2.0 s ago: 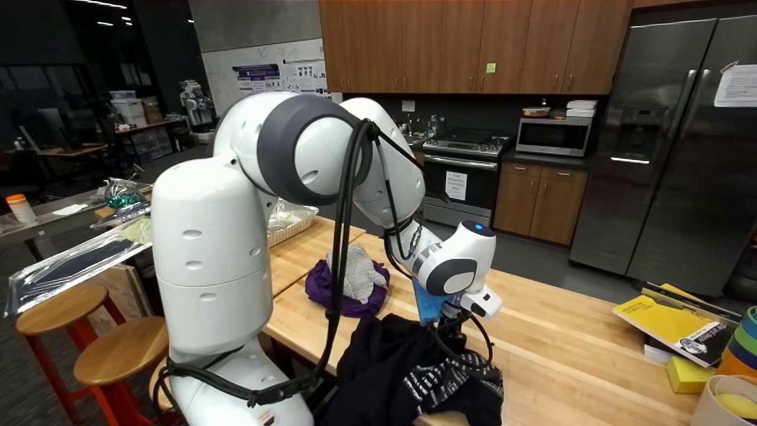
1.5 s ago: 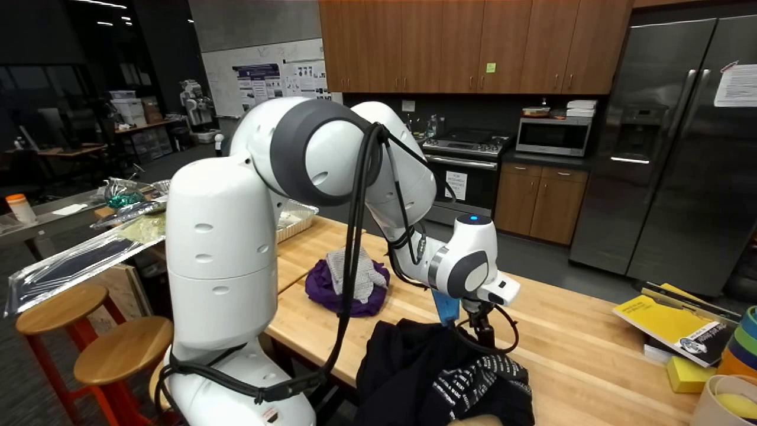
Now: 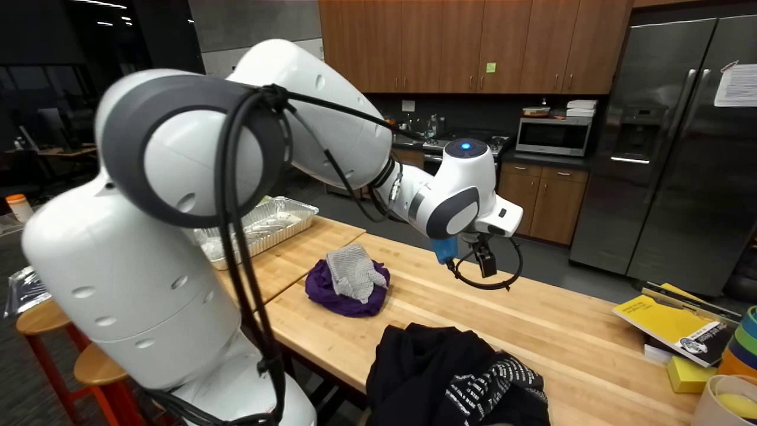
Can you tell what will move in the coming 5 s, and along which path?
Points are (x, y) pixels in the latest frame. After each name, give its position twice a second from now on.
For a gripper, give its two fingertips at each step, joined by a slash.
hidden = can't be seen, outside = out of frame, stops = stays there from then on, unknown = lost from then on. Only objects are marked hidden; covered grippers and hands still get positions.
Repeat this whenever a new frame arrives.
gripper: (486, 276)/(473, 249) (461, 272)/(447, 244) (439, 292)/(424, 265) (429, 321)/(414, 294) (432, 349)/(416, 321) (434, 378)/(419, 348) (444, 387)/(430, 357) (456, 376)/(441, 346) (455, 380)/(440, 349) (464, 377)/(448, 347) (485, 355)/(466, 327)

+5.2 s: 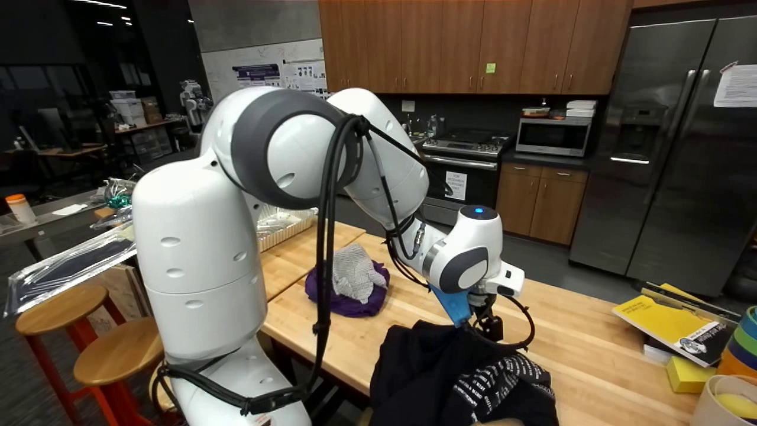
black garment with white print: (457, 381) (457, 381) (457, 381) (457, 381) (457, 381) (456, 381) (450, 379) (444, 377) (437, 368) (444, 365) (462, 368)
gripper: (489, 344)/(470, 318) (489, 325)/(467, 300) (478, 329)/(454, 304) (458, 351)/(435, 324) (461, 379)/(441, 350) (475, 402)/(457, 371) (470, 408)/(459, 373) (468, 395)/(462, 359) (467, 371)/(462, 337) (479, 362)/(472, 329) (498, 368)/(489, 335)

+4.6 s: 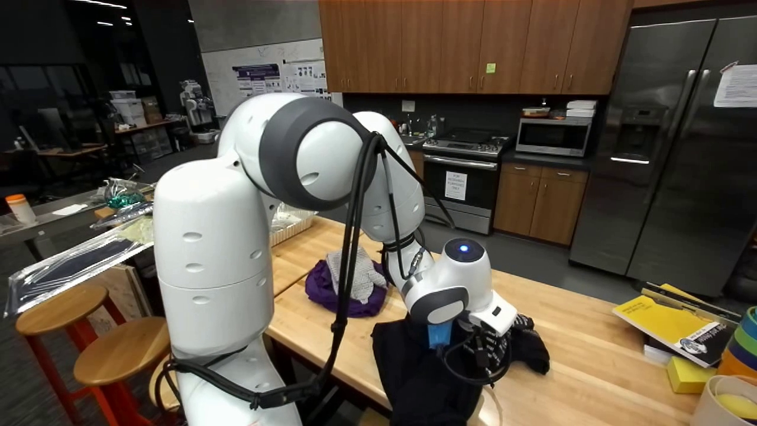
black garment with white print: (446, 364) (466, 369) (484, 373) (502, 377) (513, 377) (512, 370) (504, 363) stops
gripper: (482, 362)/(474, 330) (504, 371)/(494, 337) (531, 379)/(519, 344) (552, 386)/(537, 349) (566, 368)/(550, 333) (555, 337)/(541, 305) (539, 322)/(524, 290) (529, 311)/(514, 279) (497, 316)/(483, 281) (493, 323)/(479, 288) (499, 336)/(492, 300)

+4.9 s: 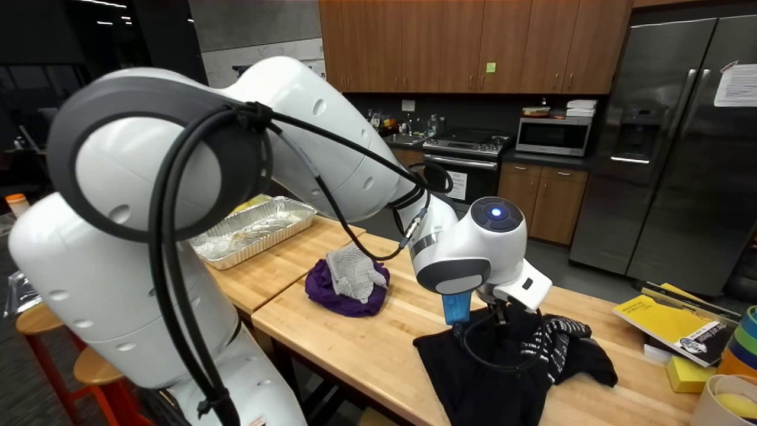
black garment with white print: (504, 363) (504, 363) (504, 363) (504, 363) (503, 362) (500, 360) (498, 358) (497, 356) (500, 354) (509, 344) (506, 308)
gripper: (499, 332)/(489, 296) (502, 344)/(504, 310) (508, 356)/(523, 328) (501, 351)/(522, 330) (491, 345)/(510, 326) (482, 350)/(498, 332) (484, 344)/(493, 329) (488, 338)/(493, 330) (490, 336)/(493, 330) (507, 312)/(508, 305) (512, 267)/(511, 260)

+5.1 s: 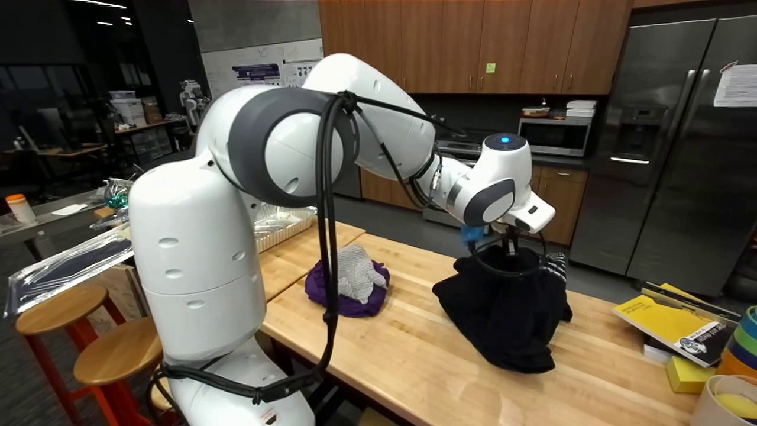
black garment with white print: (505, 303) (481, 274) (451, 251) (421, 229) (394, 211) (384, 223) (373, 234) (360, 239) (354, 238) (356, 236) (361, 265)
gripper: (510, 261)/(509, 255) (486, 234)/(483, 227) (459, 218)/(456, 212) (408, 184)/(403, 180) (390, 174)/(385, 170) (373, 175)/(367, 172) (374, 191)/(366, 188) (348, 198)/(341, 196) (338, 200)/(330, 198) (346, 195)/(338, 194) (344, 197)/(332, 195)

